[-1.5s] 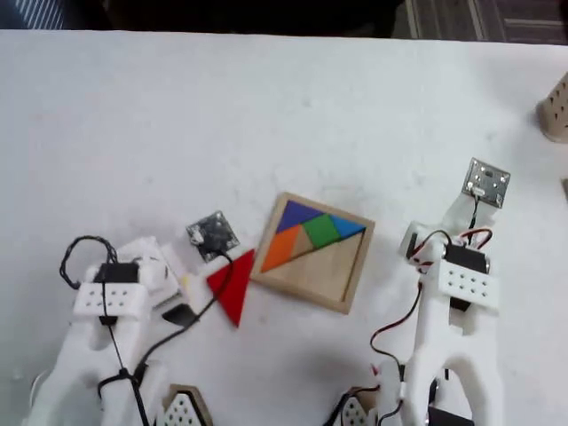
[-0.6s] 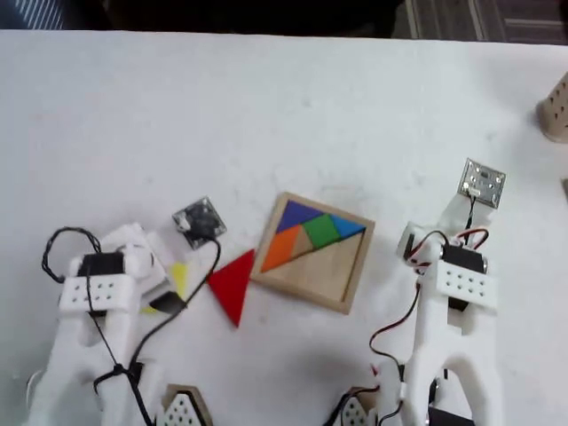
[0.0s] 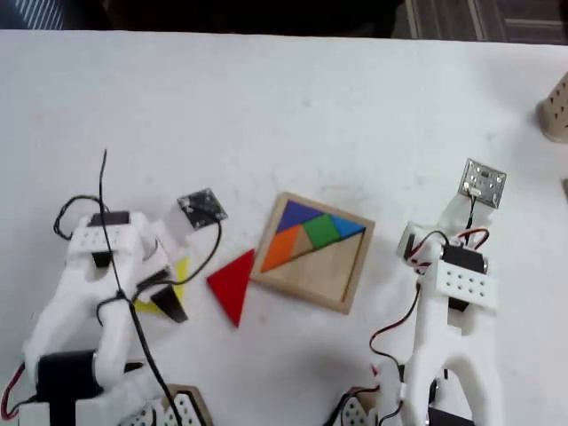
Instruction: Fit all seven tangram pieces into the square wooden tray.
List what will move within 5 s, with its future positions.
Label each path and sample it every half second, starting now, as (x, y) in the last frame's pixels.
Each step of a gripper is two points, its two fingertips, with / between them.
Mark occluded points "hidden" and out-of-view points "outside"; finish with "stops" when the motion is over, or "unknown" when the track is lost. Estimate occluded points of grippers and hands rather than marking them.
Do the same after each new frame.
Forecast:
yellow triangle piece: (167, 291) (166, 289) (164, 287) (159, 284) (149, 278) (150, 283) (151, 289) (139, 290) (125, 289) (110, 288) (107, 288)
left gripper: (184, 321)/(153, 279) (182, 314)/(153, 277) (181, 307)/(153, 276) (181, 297)/(151, 272) (170, 278)/(139, 266) (166, 301)/(135, 271) (161, 324)/(131, 277) (154, 316)/(125, 274) (147, 300)/(117, 269) (141, 284)/(110, 265) (152, 291)/(91, 265)

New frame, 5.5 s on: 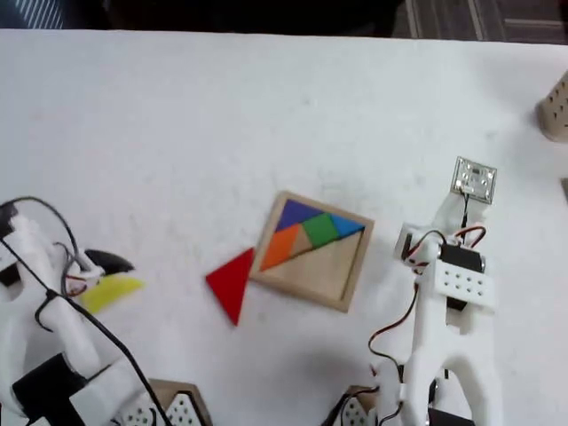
yellow triangle piece: (107, 288) (86, 288) (85, 284) (84, 281) stops
left gripper: (134, 267)/(73, 286) (122, 290)/(73, 293) (117, 272)/(64, 284) (102, 263)/(59, 279) (93, 268)/(59, 280) (105, 270)/(59, 282) (107, 270)/(59, 282) (107, 269)/(59, 282) (106, 268)/(58, 280) (105, 269)/(58, 279) (100, 273)/(58, 279)

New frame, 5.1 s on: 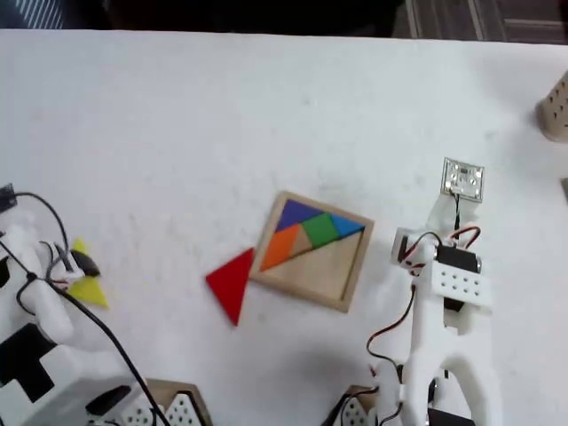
yellow triangle piece: (83, 277) (81, 274) (79, 271) (85, 271) (90, 271) (92, 272) (92, 272) (94, 272) (96, 273) (101, 277) (113, 282)
left gripper: (99, 273)/(59, 279) (86, 271)/(55, 276) (72, 269)/(51, 272) (87, 269)/(61, 273) (102, 270)/(71, 273) (104, 268)/(72, 273) (96, 265)/(68, 273) (112, 263)/(69, 275) (120, 267)/(72, 277) (113, 277)/(77, 280) (117, 282)/(86, 285)

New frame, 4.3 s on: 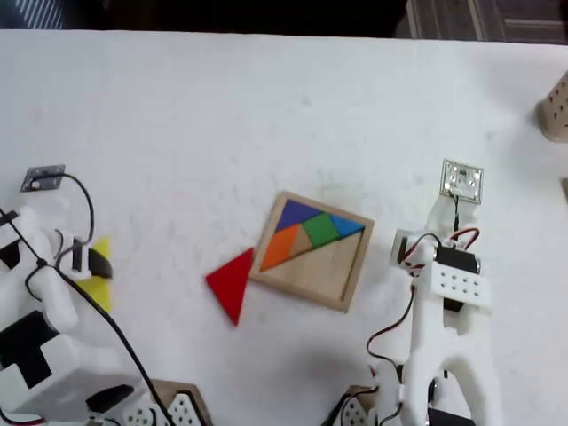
yellow triangle piece: (97, 274) (108, 280) (120, 286) (127, 290) (127, 290) (127, 290) (126, 292) (126, 293) (126, 292) (129, 290) (135, 288)
left gripper: (112, 275)/(74, 278) (115, 280)/(82, 283) (119, 285)/(91, 289) (123, 283)/(99, 288) (129, 276)/(104, 281) (132, 291)/(104, 292) (151, 285)/(101, 296) (150, 285)/(97, 301) (135, 290)/(94, 299) (124, 289)/(97, 296) (115, 286)/(103, 296)

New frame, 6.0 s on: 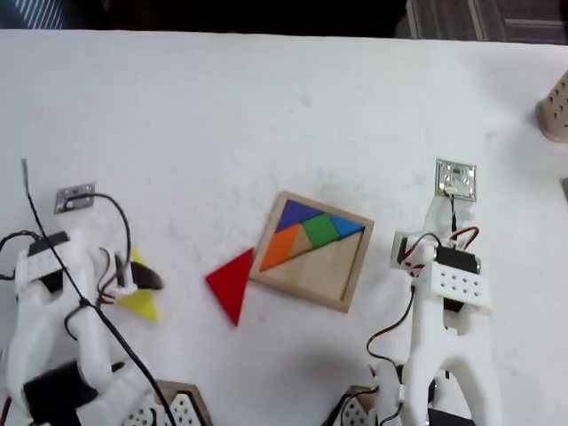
yellow triangle piece: (135, 288) (136, 288) (128, 271) (117, 252) (110, 225) (114, 215) (117, 212) (118, 213) (118, 213) (118, 213) (123, 209)
left gripper: (163, 286)/(109, 291) (157, 292)/(109, 293) (140, 288)/(106, 282) (127, 282)/(101, 272) (117, 254)/(91, 248) (112, 235)/(86, 232) (113, 212)/(83, 212) (129, 201)/(84, 197) (143, 207)/(91, 193) (146, 221)/(100, 198) (148, 214)/(106, 194)

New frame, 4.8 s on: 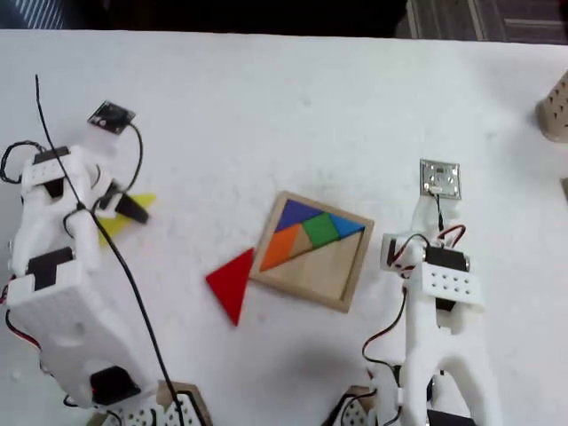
yellow triangle piece: (118, 213) (130, 202) (127, 183) (126, 183) (126, 183) (124, 184) (127, 184) (132, 187) stops
left gripper: (146, 220)/(100, 198) (151, 205)/(115, 188) (132, 187)/(113, 175) (154, 194)/(111, 180) (154, 189)/(110, 171) (154, 189)/(108, 172) (154, 189)/(112, 172) (154, 187)/(119, 173) (150, 196)/(109, 174) (151, 195)/(115, 174) (151, 195)/(116, 174)

